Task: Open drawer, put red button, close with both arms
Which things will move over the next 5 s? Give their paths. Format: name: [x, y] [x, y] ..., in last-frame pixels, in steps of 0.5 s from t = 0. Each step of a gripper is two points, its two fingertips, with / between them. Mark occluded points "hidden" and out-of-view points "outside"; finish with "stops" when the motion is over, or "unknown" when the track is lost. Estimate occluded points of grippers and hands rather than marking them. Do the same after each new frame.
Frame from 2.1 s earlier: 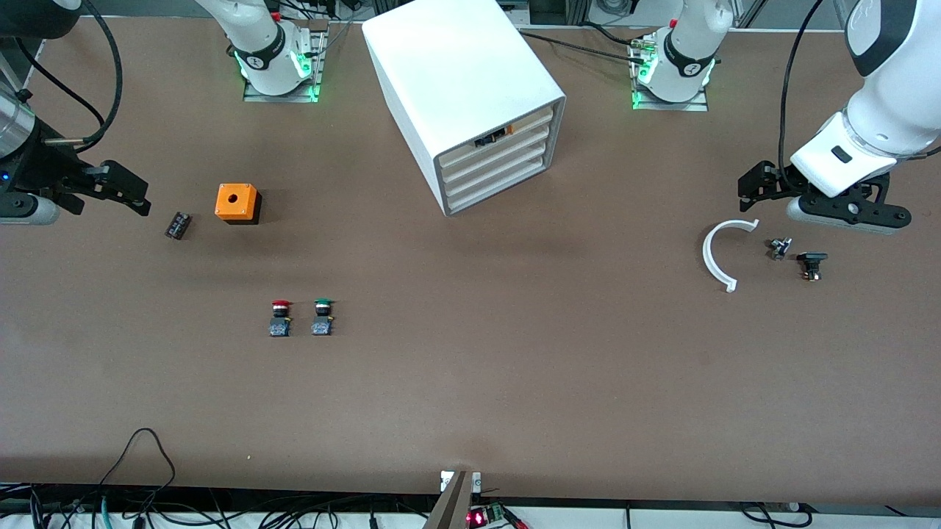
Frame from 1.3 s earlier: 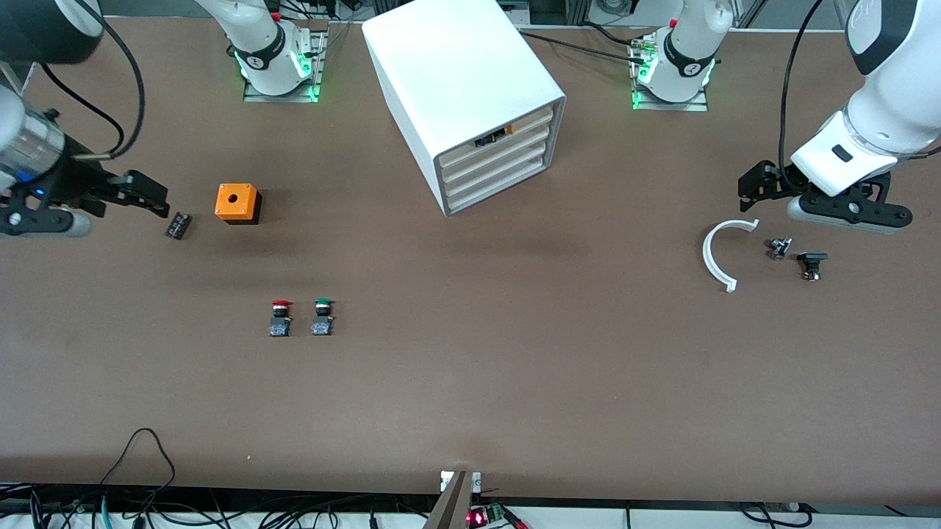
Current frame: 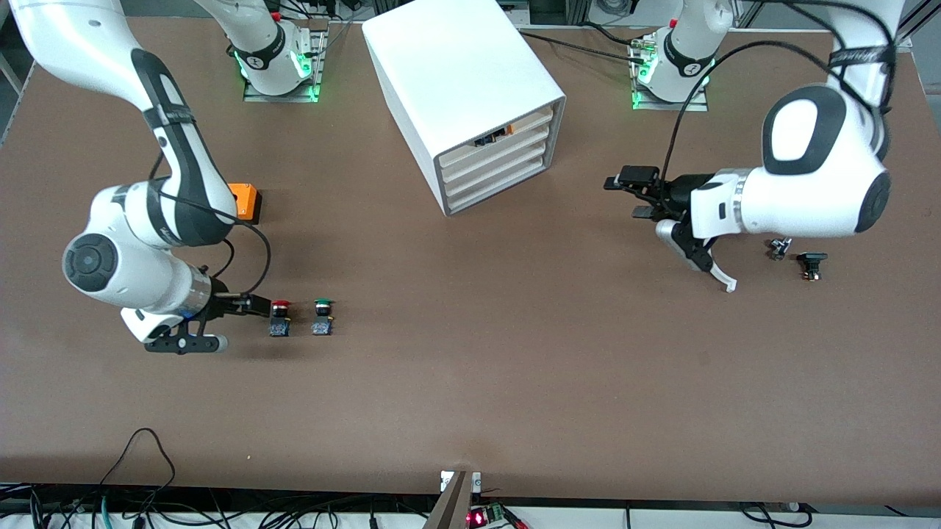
red push button: [279, 317] [279, 317] [279, 317] [279, 317] [276, 319] [263, 319] [282, 311] [318, 299] [370, 283] [426, 266] [492, 233]
white drawer: [472, 97] [472, 97] [472, 97] [472, 97] [472, 97] [473, 99] [487, 125] [506, 163] [513, 176] [517, 184] [518, 185]
robot's left gripper: [606, 184]/[632, 210] [572, 180]/[583, 206] [555, 155]/[560, 174] [531, 142]/[533, 157] [514, 137]/[515, 146] [514, 138]/[514, 140] [524, 157]/[525, 160] [551, 193]/[551, 195] [564, 215]/[564, 218] [576, 226]/[579, 236] [603, 236]/[618, 247]
robot's right gripper: [222, 312]/[264, 312] [252, 330]/[290, 332] [258, 329]/[296, 330] [267, 329]/[291, 329] [267, 331]/[283, 331] [254, 331]/[272, 332] [254, 324]/[273, 328] [298, 308]/[316, 316] [349, 284]/[365, 296] [402, 271]/[416, 285] [473, 238]/[485, 253]

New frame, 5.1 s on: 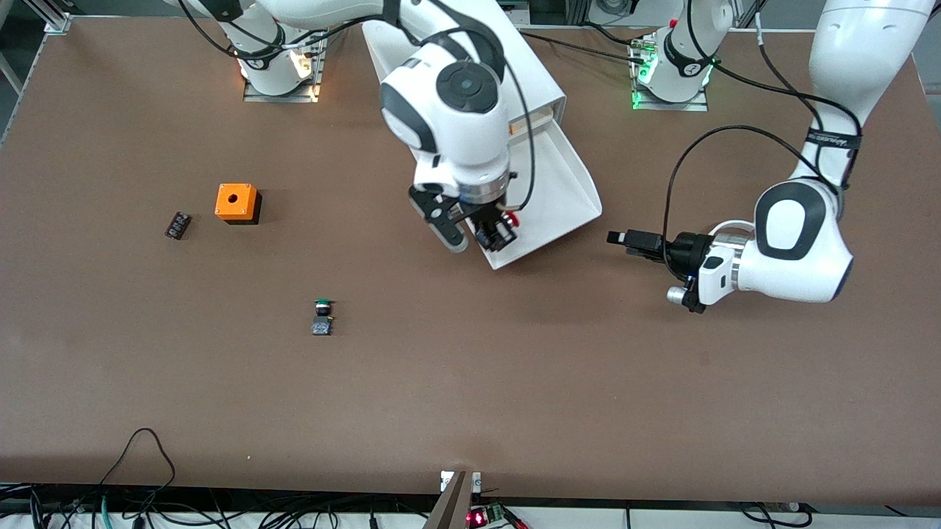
red push button: [501, 228] [528, 211] [533, 215] [537, 221] [540, 225] [540, 225] [537, 220] [529, 209] [520, 199] [509, 189] [497, 179]
white drawer: [518, 185] [518, 185] [518, 185] [518, 185] [518, 185] [518, 185] [515, 180] [509, 169] [502, 155] [492, 137] [483, 118]
robot's left gripper: [609, 237]/[627, 248] [660, 239]/[694, 250] [681, 239]/[722, 248] [686, 237]/[729, 245] [676, 237]/[719, 240] [621, 267]/[663, 255] [560, 272]/[597, 257] [530, 251]/[567, 238] [511, 220]/[549, 208] [494, 193]/[531, 181] [484, 177]/[520, 166]
robot's right gripper: [482, 232]/[494, 246] [511, 212]/[521, 227] [523, 226]/[530, 241] [523, 217]/[536, 244] [490, 232]/[512, 268] [403, 266]/[440, 295] [310, 287]/[354, 305] [228, 296]/[277, 302] [172, 296]/[224, 295] [148, 274]/[202, 272] [118, 232]/[173, 231]

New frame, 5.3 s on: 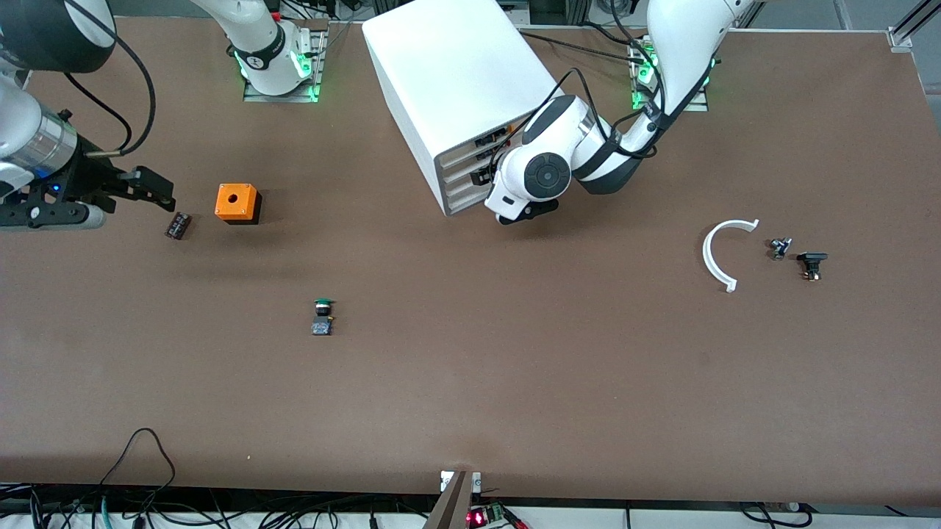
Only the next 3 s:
red push button: [490, 172] [491, 164] [493, 155] stops
robot's left gripper: [481, 172]/[518, 161] [482, 174]/[519, 163] [520, 206]/[559, 197] [569, 217]/[615, 214] [612, 210]/[662, 215] [665, 193]/[720, 205] [750, 203]/[809, 213]
robot's right gripper: [115, 207]/[170, 206] [110, 194]/[165, 194] [96, 196]/[153, 198] stops

